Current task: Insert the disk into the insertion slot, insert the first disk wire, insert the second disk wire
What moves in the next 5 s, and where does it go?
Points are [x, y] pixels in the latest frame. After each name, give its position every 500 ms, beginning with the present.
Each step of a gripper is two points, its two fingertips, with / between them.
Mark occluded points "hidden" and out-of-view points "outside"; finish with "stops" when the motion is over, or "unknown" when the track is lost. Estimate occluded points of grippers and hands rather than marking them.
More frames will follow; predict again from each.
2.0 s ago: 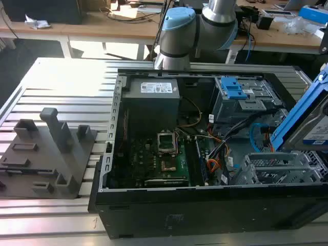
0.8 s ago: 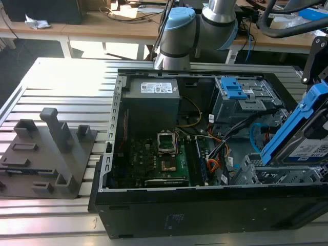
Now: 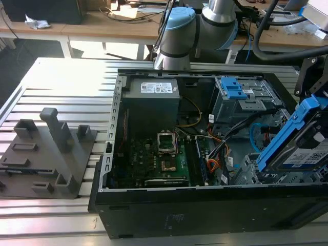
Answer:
hard drive in blue caddy: [311, 137] [309, 136] [307, 134] [305, 132] [304, 131] [300, 131] [296, 134] [293, 139] [289, 142] [287, 146] [283, 150]
gripper: [294, 130]/[304, 145] [291, 136]/[299, 150] [288, 134]/[297, 148] [293, 126]/[302, 140] [288, 124]/[297, 138] [283, 123]/[291, 136] [281, 126]/[289, 139] [278, 131]/[285, 143] [275, 134]/[282, 147] [272, 138]/[279, 151] [270, 141]/[277, 154]

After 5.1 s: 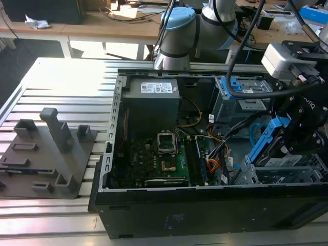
hard drive in blue caddy: [282, 151] [277, 160] [272, 169] [267, 178] stops
gripper: [270, 141]/[277, 154] [270, 140]/[277, 154] [270, 141]/[277, 154] [273, 146]/[274, 149] [273, 147]/[273, 148] [273, 147]/[273, 148] [274, 147]/[274, 148] [292, 143]/[293, 143] [298, 138]/[298, 138] [296, 133]/[296, 133] [290, 133]/[290, 133]

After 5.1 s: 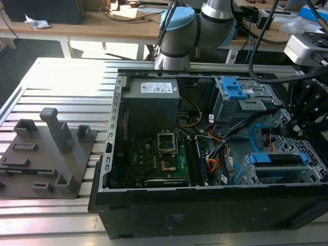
gripper: [288, 133]/[289, 133] [287, 133]/[288, 133] [285, 130]/[289, 137] [282, 126]/[288, 137] [279, 125]/[285, 135] [276, 124]/[282, 134] [274, 122]/[279, 132] [275, 125]/[280, 134] [275, 125]/[280, 135] [277, 129]/[278, 131] [277, 129]/[278, 131]

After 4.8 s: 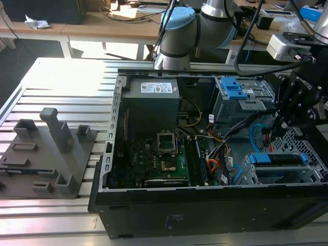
black power connector with red and orange wires: [276, 132] [278, 132] [281, 133] [283, 137] [286, 144] [287, 149] [286, 151] [285, 152] stops
gripper: [277, 129]/[278, 131] [277, 129]/[278, 132] [281, 129]/[282, 132] [284, 135]/[285, 137] [288, 142]/[289, 145] [287, 145]/[288, 148] [286, 146]/[287, 149] [285, 147]/[287, 150] [284, 148]/[286, 151] stops

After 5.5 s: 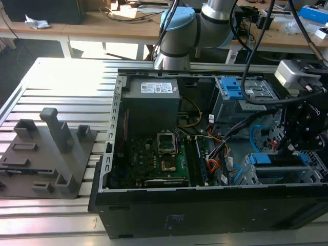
gripper: [283, 150]/[285, 152] [286, 146]/[287, 149] [286, 146]/[288, 149] [289, 147]/[291, 150] [290, 148]/[291, 151] [289, 148]/[290, 151] [289, 148]/[290, 150] [289, 150]/[291, 152] [289, 151]/[291, 154] [289, 151]/[290, 154] [288, 148]/[292, 156]

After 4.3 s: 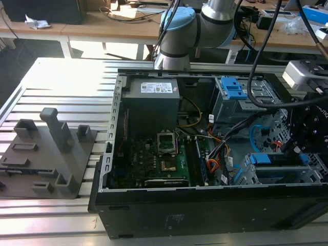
gripper: [289, 151]/[290, 154] [288, 149]/[292, 156] [290, 144]/[296, 153] [299, 133]/[305, 142] [304, 128]/[310, 136] [312, 125]/[313, 125] [313, 124]/[313, 124] [313, 124]/[313, 124] [309, 124]/[309, 125] [291, 125]/[291, 126] [276, 124]/[276, 125]

